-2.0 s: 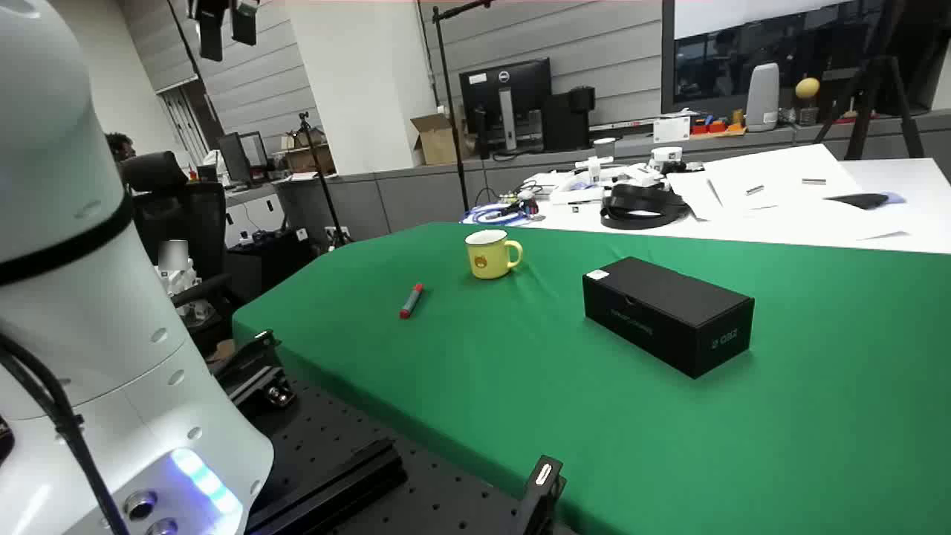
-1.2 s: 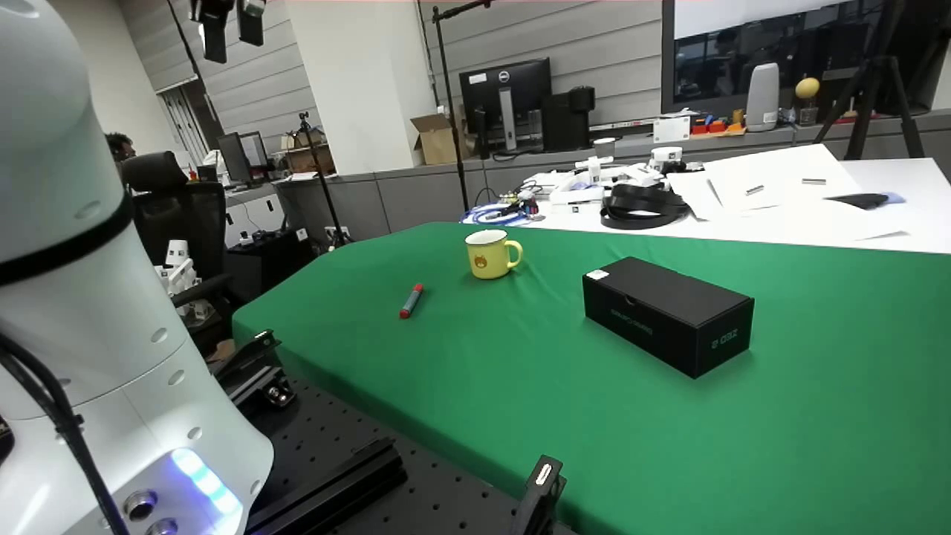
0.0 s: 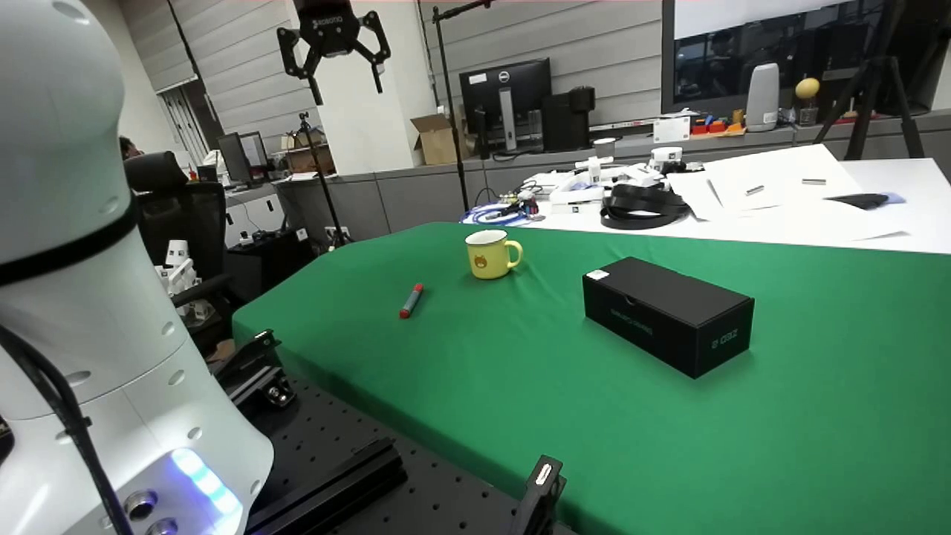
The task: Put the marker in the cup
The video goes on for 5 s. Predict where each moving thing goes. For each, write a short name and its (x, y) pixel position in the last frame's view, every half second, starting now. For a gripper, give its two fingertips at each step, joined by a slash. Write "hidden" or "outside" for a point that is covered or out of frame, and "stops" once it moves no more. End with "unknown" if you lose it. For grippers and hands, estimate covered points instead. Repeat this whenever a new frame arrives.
gripper: (378, 93)/(324, 104) (377, 105)/(323, 111) (379, 120)/(326, 127) (369, 199)/(319, 207) (389, 245)/(339, 254) (402, 268)/(360, 272) (402, 278)/(367, 276) (402, 278)/(363, 277) (405, 282)/(362, 285) (406, 282)/(364, 285) (427, 279)/(385, 282)

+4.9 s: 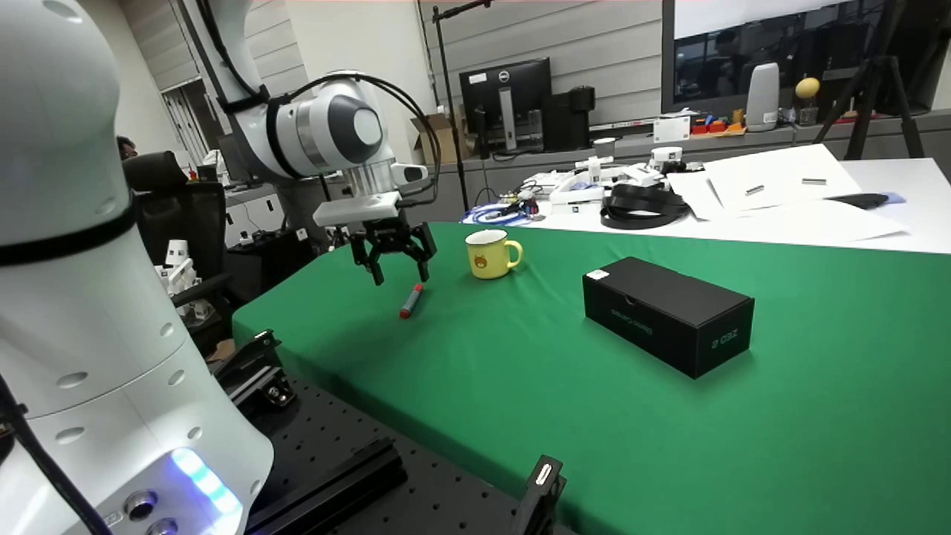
gray marker with red ends: (412, 302) (412, 302) (412, 302) (414, 302) (418, 298) (421, 284) (422, 268) (417, 249) (413, 229) (409, 219) (412, 217)
gripper: (425, 278)/(383, 282) (434, 285)/(393, 289) (434, 293)/(394, 297) (430, 302)/(402, 305) (422, 308)/(412, 308) (424, 300)/(416, 300) (414, 275)/(407, 273) (395, 250)/(389, 247) (397, 221)/(392, 216) stops

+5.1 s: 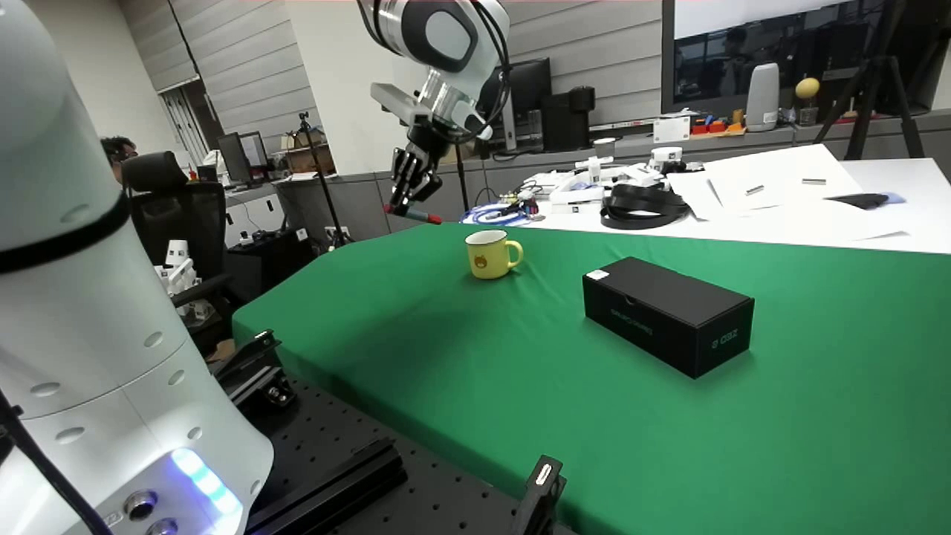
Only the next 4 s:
gray marker with red ends: (413, 215) (433, 190) (449, 181) (465, 188) (469, 199) (478, 214) (481, 231) (478, 242) (478, 248)
gripper: (400, 215)/(395, 210) (418, 190)/(415, 184) (432, 172)/(431, 166) (450, 179)/(451, 174) (454, 190)/(456, 185) (464, 203)/(466, 199) (471, 219)/(474, 214) (462, 199)/(467, 186) (442, 144)/(444, 121)

